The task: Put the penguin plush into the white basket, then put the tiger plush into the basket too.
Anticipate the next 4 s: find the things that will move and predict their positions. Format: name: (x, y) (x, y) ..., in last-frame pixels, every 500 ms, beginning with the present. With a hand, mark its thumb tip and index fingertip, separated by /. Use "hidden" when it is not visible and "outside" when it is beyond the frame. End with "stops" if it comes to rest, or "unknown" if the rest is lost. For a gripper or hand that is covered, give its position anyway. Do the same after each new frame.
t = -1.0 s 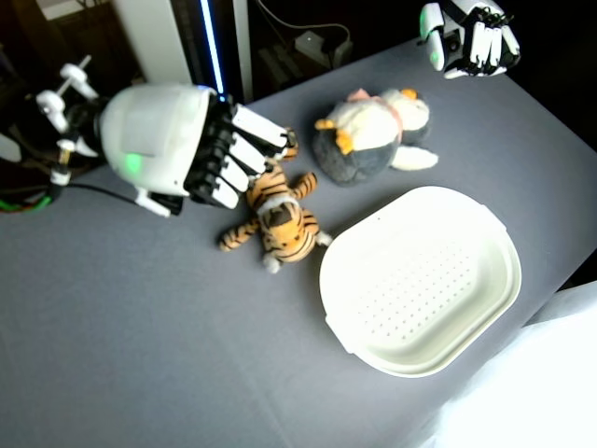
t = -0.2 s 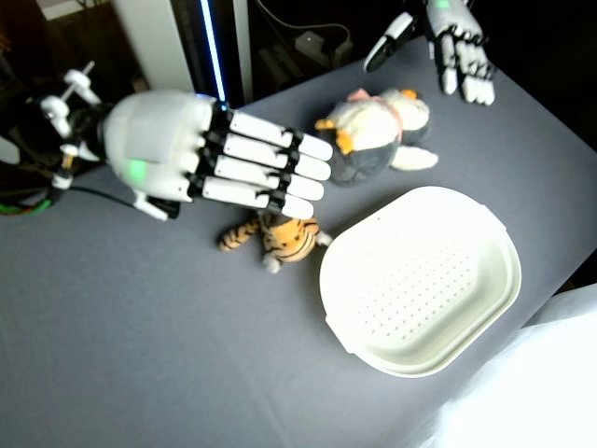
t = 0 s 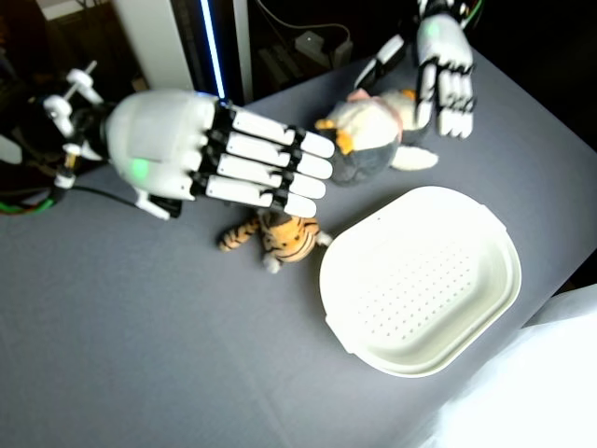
grey and white penguin plush: (372, 136) (426, 141) (470, 151) (471, 179) (473, 206) (474, 217) stops
orange striped tiger plush: (277, 204) (277, 204) (277, 205) (277, 206) (277, 207) (282, 206) (302, 203) (335, 225) (377, 262)
left robot hand: (235, 128)/(331, 149) (235, 129)/(329, 152) (235, 131)/(325, 155) (237, 136)/(314, 158) (238, 142)/(304, 162) (259, 158)/(301, 166) (286, 147)/(328, 139) (290, 137)/(360, 122) (279, 129)/(395, 110)
right robot hand: (357, 87)/(421, 125) (416, 87)/(476, 126) (458, 90)/(517, 127) (436, 104)/(504, 128) (413, 118)/(490, 129) (413, 109)/(510, 93) (419, 106)/(520, 84) (420, 98)/(526, 71) (416, 86)/(531, 54)

